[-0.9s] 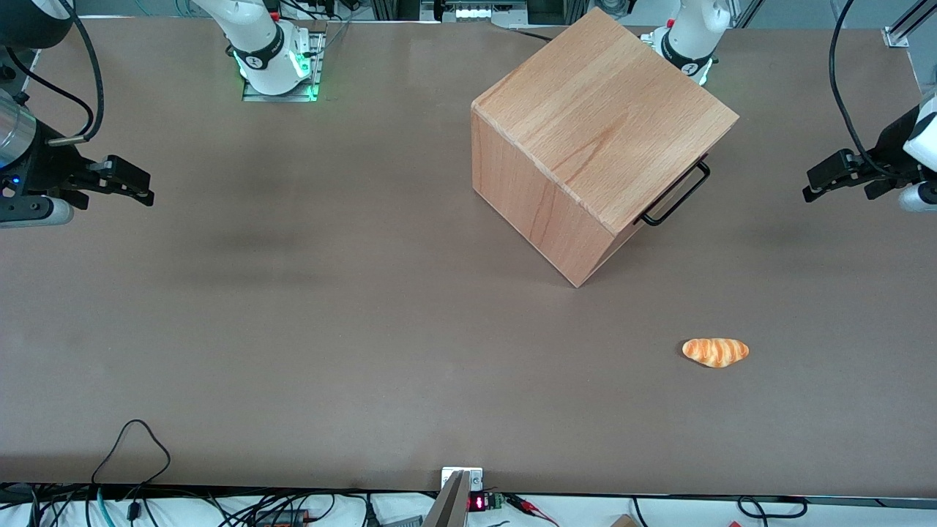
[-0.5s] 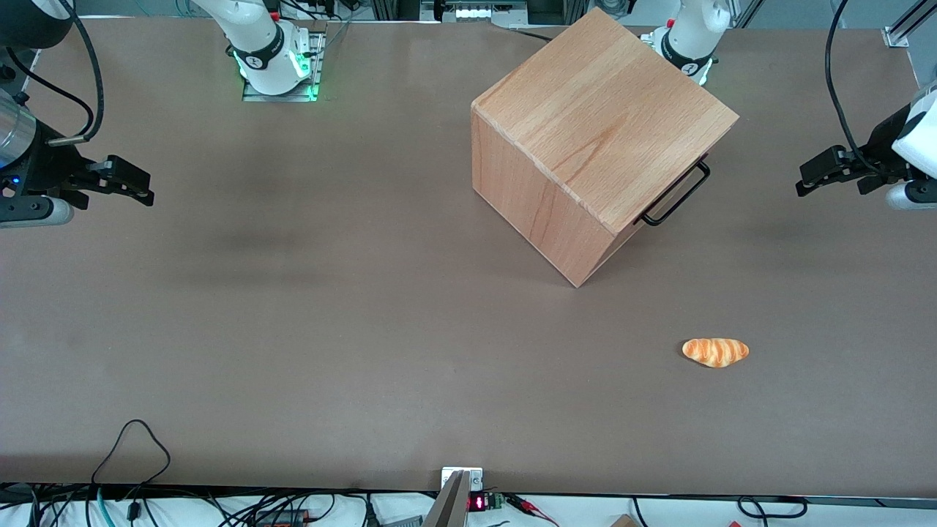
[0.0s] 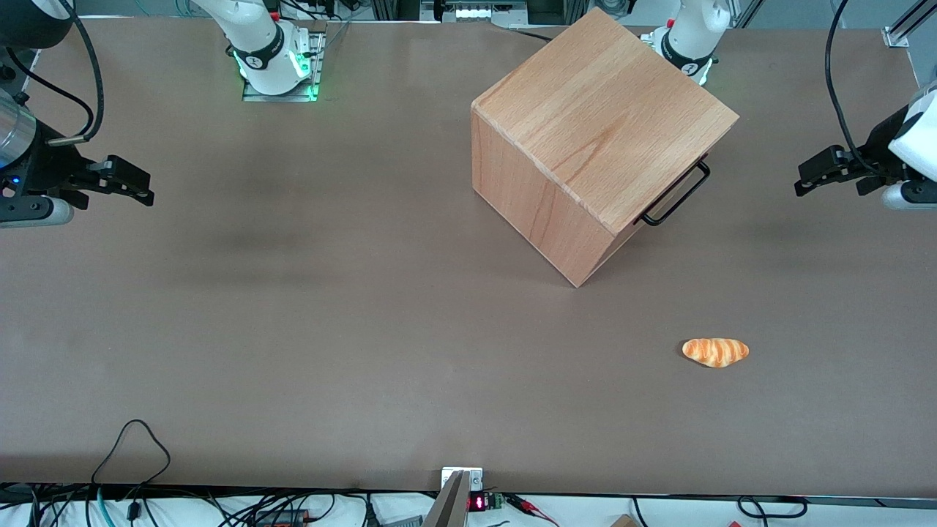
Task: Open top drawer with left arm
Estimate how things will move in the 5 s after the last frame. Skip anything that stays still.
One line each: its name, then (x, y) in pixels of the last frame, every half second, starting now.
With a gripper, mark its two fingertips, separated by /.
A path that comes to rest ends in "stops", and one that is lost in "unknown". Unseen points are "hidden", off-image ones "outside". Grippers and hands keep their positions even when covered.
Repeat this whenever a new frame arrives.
gripper: (800, 189)/(857, 189) (772, 201)/(825, 212) (733, 194)/(775, 220) (703, 190)/(737, 222) (694, 188)/(725, 223) (688, 186)/(717, 221) (684, 186)/(714, 221) (683, 189)/(712, 224) (676, 194)/(705, 228) (673, 198)/(701, 231) (673, 201)/(702, 235)

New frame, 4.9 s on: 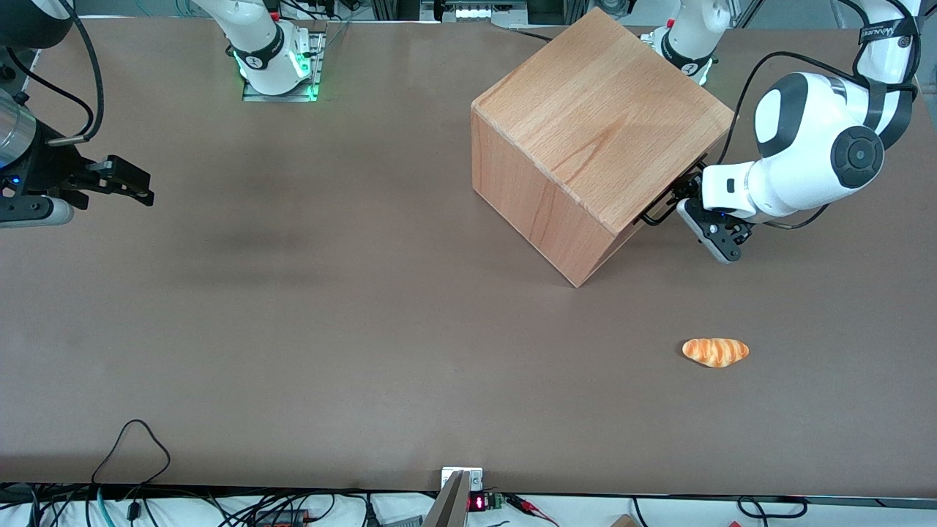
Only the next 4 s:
wooden top drawer with black handle: (628, 165) (644, 180) (690, 217) (706, 228) (707, 230) (701, 226) stops
gripper: (673, 201)/(702, 235) (689, 213)/(721, 245) (747, 254)/(791, 279) (765, 263)/(810, 286) (767, 265)/(813, 289) (764, 248)/(807, 275) (775, 237)/(819, 267) (800, 214)/(850, 240) (830, 182)/(888, 192)

